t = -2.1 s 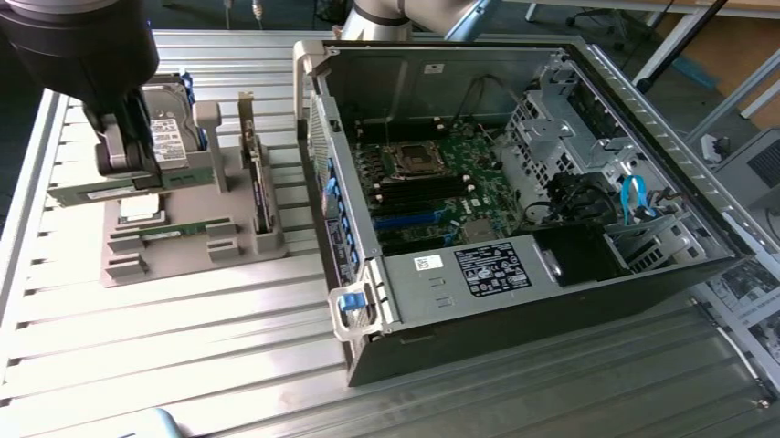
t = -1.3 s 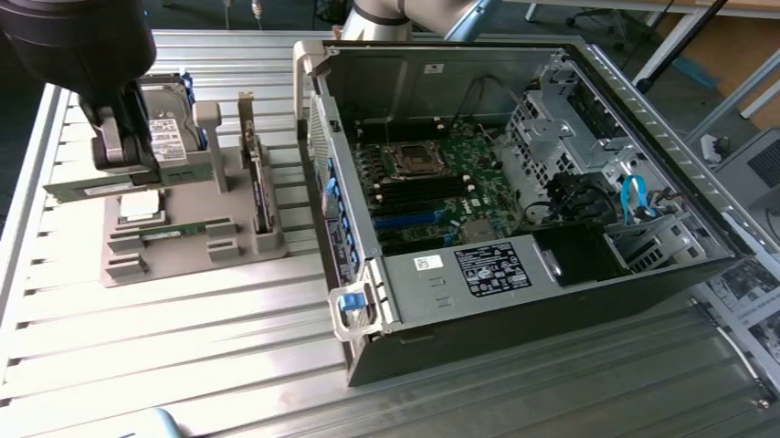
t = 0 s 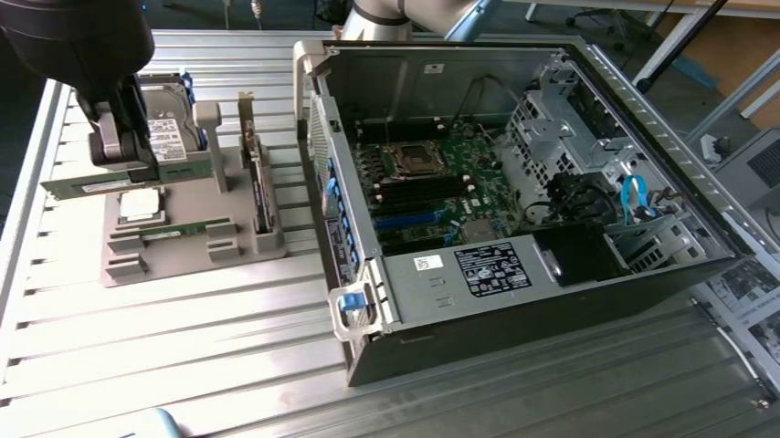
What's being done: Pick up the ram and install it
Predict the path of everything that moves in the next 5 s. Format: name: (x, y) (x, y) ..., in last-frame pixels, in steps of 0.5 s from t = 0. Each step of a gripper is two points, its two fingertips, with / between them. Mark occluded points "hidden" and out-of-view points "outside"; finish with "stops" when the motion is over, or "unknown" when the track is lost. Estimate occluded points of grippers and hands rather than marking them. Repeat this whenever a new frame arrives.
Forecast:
green RAM stick: (129, 179) (129, 178) (129, 177) (128, 176) (128, 175) (126, 173) (125, 172) (124, 170) (123, 169) stops
gripper: (144, 174)/(144, 177) (143, 173)/(144, 176) (143, 172)/(143, 175) (142, 171)/(143, 174) (142, 170)/(142, 173) (141, 169)/(142, 171) (141, 167)/(141, 170) (140, 165)/(140, 168) (139, 164)/(139, 166) (138, 162)/(139, 165) (137, 158)/(137, 161)

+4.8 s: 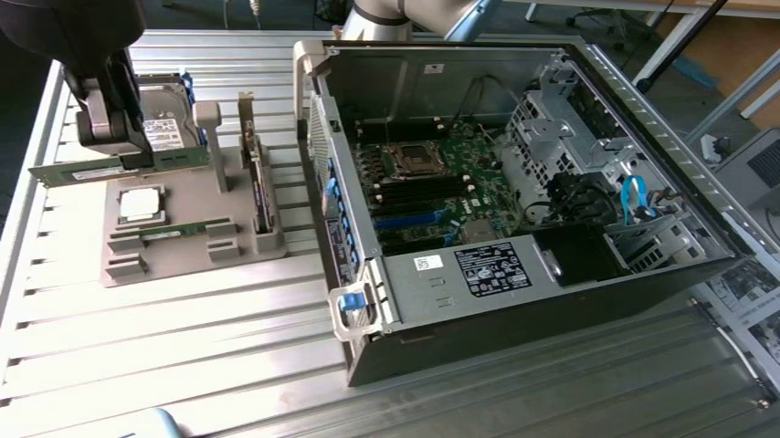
green RAM stick: (122, 167) (119, 161) (116, 157) (115, 155) (114, 153) (113, 151) (113, 150) (112, 149) (111, 148) stops
gripper: (138, 161)/(138, 163) (135, 154)/(135, 157) (134, 152)/(134, 155) (133, 149)/(133, 152) (132, 147)/(132, 150) (131, 146)/(132, 149) (131, 145)/(131, 148) (130, 144)/(131, 147) (130, 143)/(130, 145) stops

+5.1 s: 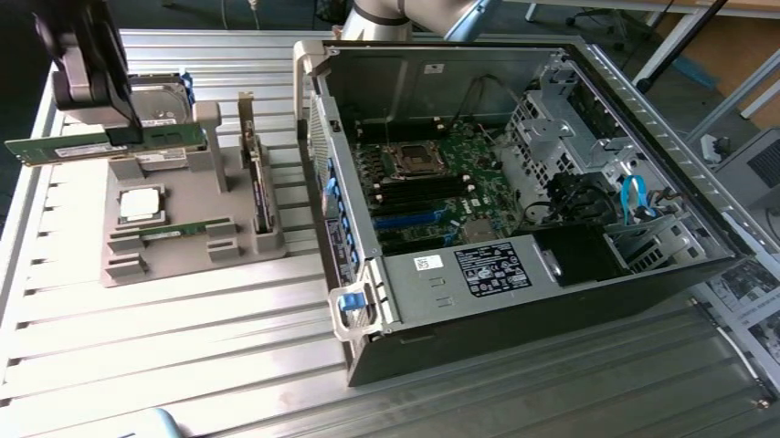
green RAM stick: (107, 144) (106, 142) (105, 140) (104, 138) (102, 136) (100, 133) (100, 133) (103, 133) (111, 132) (119, 131) (130, 132)
gripper: (127, 137)/(127, 140) (126, 134)/(126, 137) (125, 132)/(125, 135) (125, 130)/(125, 133) (123, 128)/(124, 131) (122, 125)/(122, 128) (122, 125)/(122, 128) (124, 124)/(124, 127) (131, 124)/(131, 127) (139, 124)/(140, 127) (148, 126)/(148, 128)

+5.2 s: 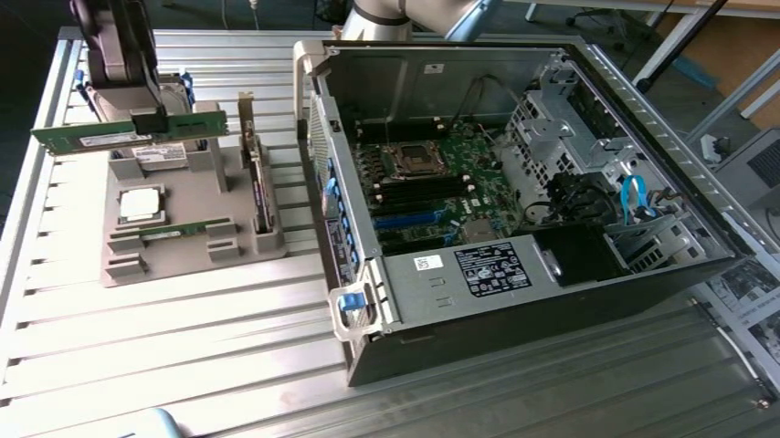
green RAM stick: (134, 133) (139, 133) (144, 135) (147, 136) (150, 138) (155, 140) (159, 142) (164, 145) (170, 147) (176, 149) (182, 151)
gripper: (152, 126)/(152, 129) (159, 126)/(159, 129) (163, 128)/(164, 130) (165, 129)/(166, 132) (169, 131)/(169, 134) (174, 133)/(174, 136) (179, 136)/(179, 138) (184, 138)/(184, 140) (189, 140)/(190, 142) (196, 142)/(196, 144) (202, 143)/(202, 146)

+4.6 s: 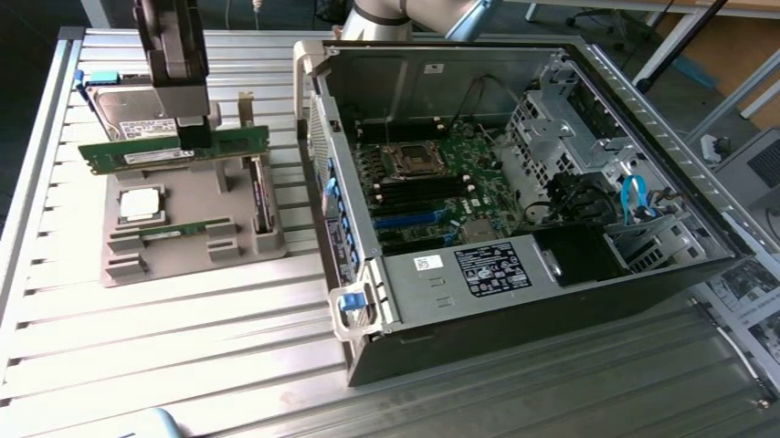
green RAM stick: (177, 150) (184, 151) (190, 152) (197, 153) (204, 154) (211, 155) (220, 156) (229, 157) (238, 157) (247, 158) (256, 159)
gripper: (197, 142)/(197, 145) (203, 143)/(204, 146) (210, 144)/(211, 147) (217, 145)/(218, 148) (224, 147)/(225, 149) (231, 147)/(232, 150) (240, 149)/(241, 151) (249, 149)/(250, 152) (257, 150)/(258, 152) (266, 151)/(266, 153) (275, 151)/(276, 153)

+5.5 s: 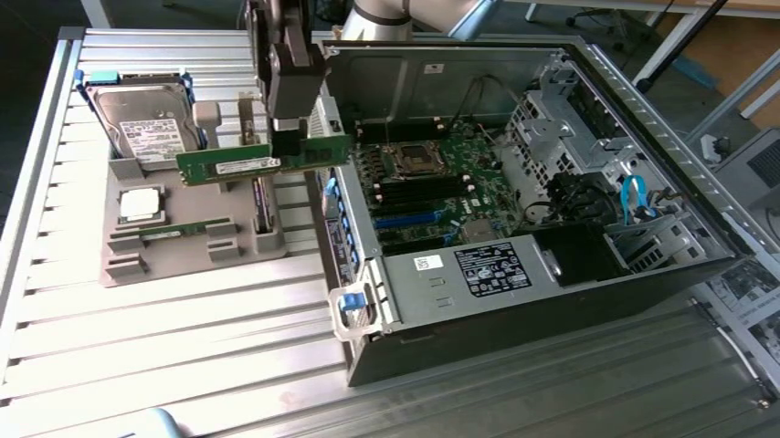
green RAM stick: (266, 159) (272, 160) (283, 161) (292, 161) (301, 161) (312, 161) (323, 161) (335, 161) (346, 161) (356, 161) (365, 161)
gripper: (283, 152)/(284, 154) (291, 152)/(292, 154) (299, 152)/(300, 154) (308, 152)/(309, 154) (318, 153)/(319, 154) (326, 153)/(328, 155) (335, 153)/(337, 155) (347, 152)/(348, 154) (362, 151)/(364, 153) (372, 151)/(373, 153) (380, 152)/(382, 154)

